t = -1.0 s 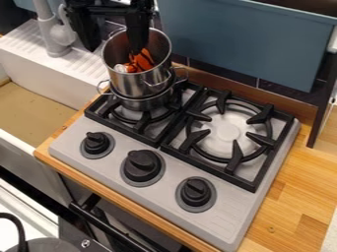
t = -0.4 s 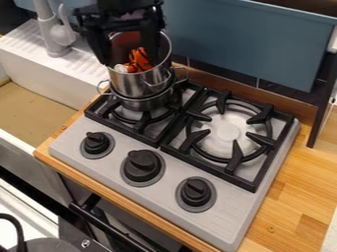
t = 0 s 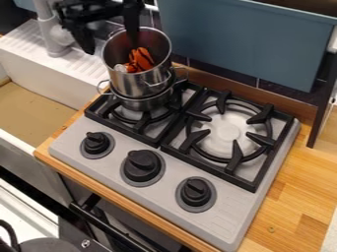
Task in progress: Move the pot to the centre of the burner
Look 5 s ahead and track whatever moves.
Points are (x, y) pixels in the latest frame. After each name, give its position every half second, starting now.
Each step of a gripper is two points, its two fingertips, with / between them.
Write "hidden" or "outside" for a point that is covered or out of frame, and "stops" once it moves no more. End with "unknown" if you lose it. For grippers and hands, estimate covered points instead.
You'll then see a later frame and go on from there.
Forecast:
tall steel pot: (138, 63) (138, 63) (138, 63) (138, 63) (138, 63) (139, 63) (143, 62) (149, 65) (156, 68) (162, 72) (176, 92)
orange striped plush toy: (138, 62) (138, 62) (138, 61) (139, 61) (139, 61) (139, 63) (136, 63) (142, 61) (148, 60) (153, 59) (167, 82)
shallow steel pan: (142, 88) (142, 88) (142, 88) (142, 88) (142, 88) (143, 87) (145, 86) (147, 87) (149, 87) stops
black gripper: (91, 54)/(133, 44) (88, 50)/(132, 39) (87, 58)/(128, 45) (87, 70)/(128, 57) (88, 81)/(127, 68) (98, 80)/(130, 68) (109, 78)/(121, 71) (112, 79)/(125, 72) (116, 79)/(129, 72) (119, 79)/(133, 73) (132, 97)/(145, 92)

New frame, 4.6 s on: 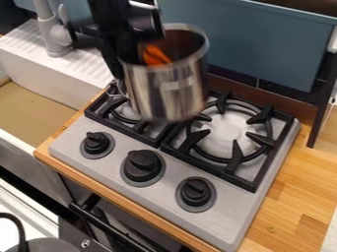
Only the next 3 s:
tall steel pot: (164, 73) (179, 97) (194, 121) (200, 130) stops
orange striped plush toy: (154, 59) (170, 88) (185, 116) (191, 128) stops
black gripper: (120, 79)/(134, 73) (135, 101)/(148, 97) (150, 124)/(163, 121) (154, 131)/(170, 130) (142, 124)/(175, 126) (138, 113)/(182, 115) (135, 97)/(184, 96)

